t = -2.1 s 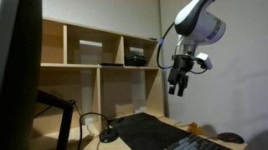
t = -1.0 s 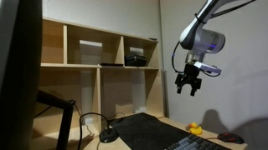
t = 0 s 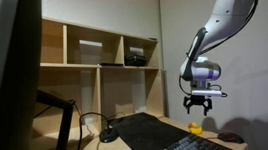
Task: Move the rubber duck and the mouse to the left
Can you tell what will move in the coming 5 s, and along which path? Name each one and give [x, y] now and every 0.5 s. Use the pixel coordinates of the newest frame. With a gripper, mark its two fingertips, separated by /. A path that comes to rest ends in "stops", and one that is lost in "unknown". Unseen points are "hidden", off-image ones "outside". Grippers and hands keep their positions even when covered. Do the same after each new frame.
yellow rubber duck: [196, 129] [196, 129] [196, 129] [196, 129] [195, 129] [195, 130] [193, 128] [186, 123] [172, 114] [161, 117] [137, 125]
gripper: [204, 115]/[189, 114] [205, 118]/[190, 116] [206, 124]/[191, 120] [202, 121]/[189, 115] [204, 129]/[191, 123] [201, 132]/[191, 125] [198, 132]/[192, 128] [188, 122]/[184, 120] [172, 113]/[168, 111] [165, 117]/[161, 115] [139, 123]/[134, 122]

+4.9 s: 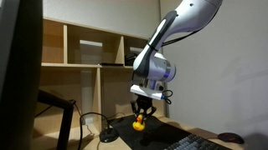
yellow rubber duck: [139, 124] [132, 129] [126, 147] [125, 148] stops
gripper: [141, 123]/[137, 122] [136, 127]/[131, 126] [128, 148]/[122, 148] outside [128, 147]/[114, 147] [145, 116]/[130, 112] [161, 106]/[147, 102] [182, 106]/[169, 101] [199, 106]/[187, 100] [212, 112]/[201, 106] [226, 118]/[214, 112]

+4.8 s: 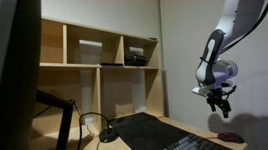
black and red wired mouse: [231, 138] [231, 138] [231, 138] [231, 138] [231, 138] [232, 138] [233, 138] [222, 128] [203, 111] [186, 106] [170, 105]
gripper: [225, 117]/[214, 112] [226, 118]/[214, 112] [233, 128]/[222, 121] [233, 130]/[222, 124] [234, 138]/[223, 131] [237, 141]/[226, 134] [238, 143]/[228, 137] [236, 142]/[227, 137] [207, 119]/[200, 114] [198, 109]/[191, 104] [167, 109]/[160, 104]

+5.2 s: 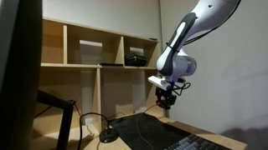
black and red wired mouse: [163, 104] [151, 107] [138, 113] [133, 125] [133, 136] [137, 141] [139, 144] [137, 144] [139, 145] [136, 144] [135, 143]
gripper: [166, 109]/[159, 103] [151, 113]/[143, 107] [144, 114]/[136, 107] [137, 133]/[127, 128] [134, 138]/[125, 132] [146, 148]/[137, 142] [144, 148]/[136, 143] outside/[134, 144] outside/[133, 143] [140, 148]/[129, 140] [138, 148]/[128, 141]

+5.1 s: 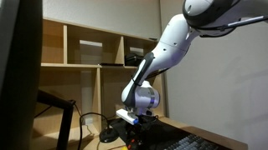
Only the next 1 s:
gripper: [138, 148]/[128, 139] [138, 124]/[128, 116] [142, 93]/[133, 86]

